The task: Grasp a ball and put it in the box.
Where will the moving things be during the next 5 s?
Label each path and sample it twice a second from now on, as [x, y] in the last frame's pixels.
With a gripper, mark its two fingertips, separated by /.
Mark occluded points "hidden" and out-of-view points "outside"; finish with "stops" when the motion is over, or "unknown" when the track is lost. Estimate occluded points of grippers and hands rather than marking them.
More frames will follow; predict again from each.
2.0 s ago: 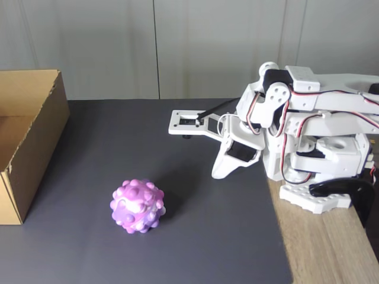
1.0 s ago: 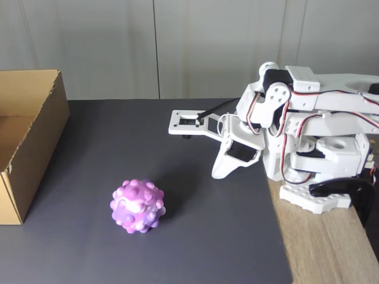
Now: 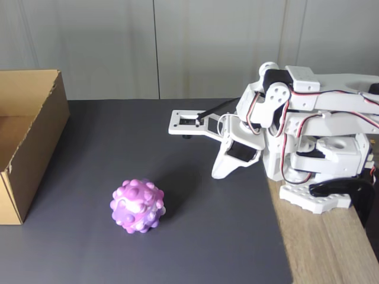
pink and purple bumpy ball: [138, 206] [138, 206] [138, 206] [138, 206] [138, 206] [138, 206] [138, 206] [138, 206] [138, 206] [137, 206] [125, 186]
gripper: [135, 104]/[135, 105] [135, 104]/[135, 105] [135, 105]/[135, 105] [137, 100]/[137, 100] [130, 79]/[130, 79] [80, 37]/[80, 37] [33, 56]/[38, 71] [25, 70]/[42, 114] [23, 102]/[48, 148] [25, 123]/[47, 161] [23, 104]/[36, 130]

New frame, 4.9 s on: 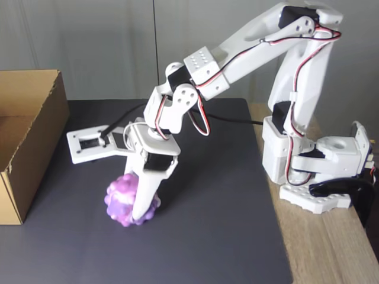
pink and purple bumpy ball: [132, 199] [98, 130] [44, 68] [7, 60] [2, 84] [3, 113] [9, 140] hidden hidden hidden hidden
gripper: [22, 118]/[37, 143] [14, 13]/[21, 46] outside outside outside outside outside outside outside outside outside

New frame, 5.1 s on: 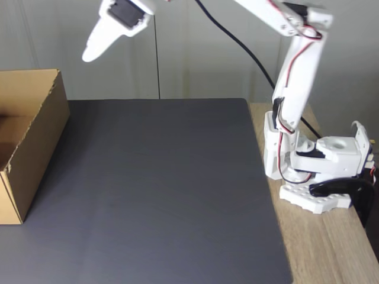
gripper: outside outside outside [121, 25]/[120, 38] [134, 33]/[132, 45] [132, 74]/[132, 74] [135, 97]/[136, 98] stops

